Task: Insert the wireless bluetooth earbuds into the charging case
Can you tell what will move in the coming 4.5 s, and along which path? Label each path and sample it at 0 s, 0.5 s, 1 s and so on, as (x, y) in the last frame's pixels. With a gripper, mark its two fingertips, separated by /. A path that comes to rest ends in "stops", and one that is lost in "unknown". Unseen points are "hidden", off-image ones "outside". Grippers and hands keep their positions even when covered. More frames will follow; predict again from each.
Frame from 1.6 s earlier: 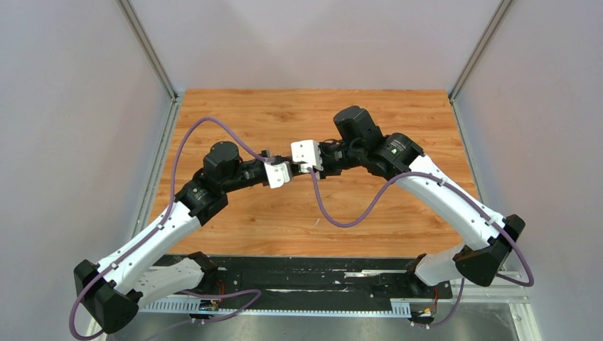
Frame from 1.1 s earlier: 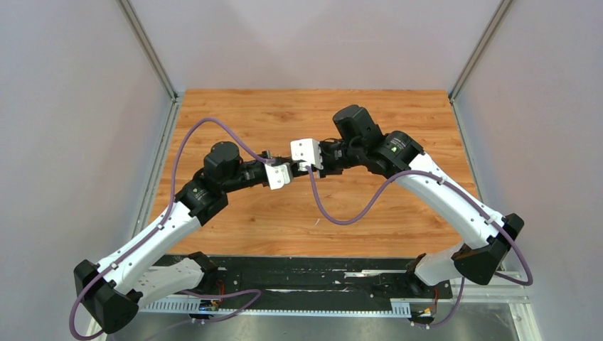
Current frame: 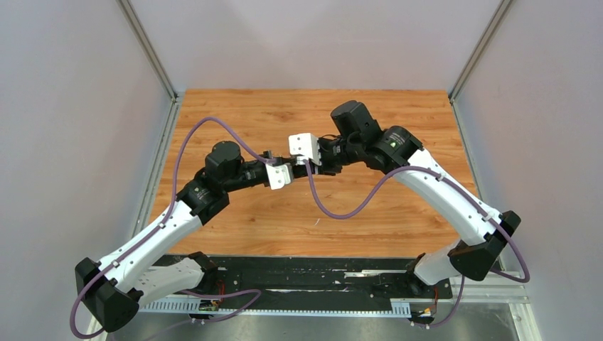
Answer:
black charging case: (303, 166) (304, 163) (304, 151) (305, 148) (305, 146) (307, 147) (310, 146) (313, 145) (319, 153) (329, 171)
robot's left gripper: (299, 160)/(299, 160) (299, 158)/(299, 158) (298, 144)/(298, 144) (302, 142)/(302, 142) (303, 140)/(303, 140) (305, 140)/(305, 140) (301, 125)/(309, 138) (310, 131)/(318, 149) (316, 141)/(319, 157) (281, 125)/(298, 139)
robot's right gripper: (308, 170)/(307, 160) (319, 171)/(324, 142) (318, 164)/(323, 153) (312, 157)/(312, 149) (312, 152)/(312, 150) (313, 152)/(313, 150) (318, 150)/(317, 148) (318, 150)/(318, 148) (323, 145)/(323, 145) (331, 177)/(333, 179)

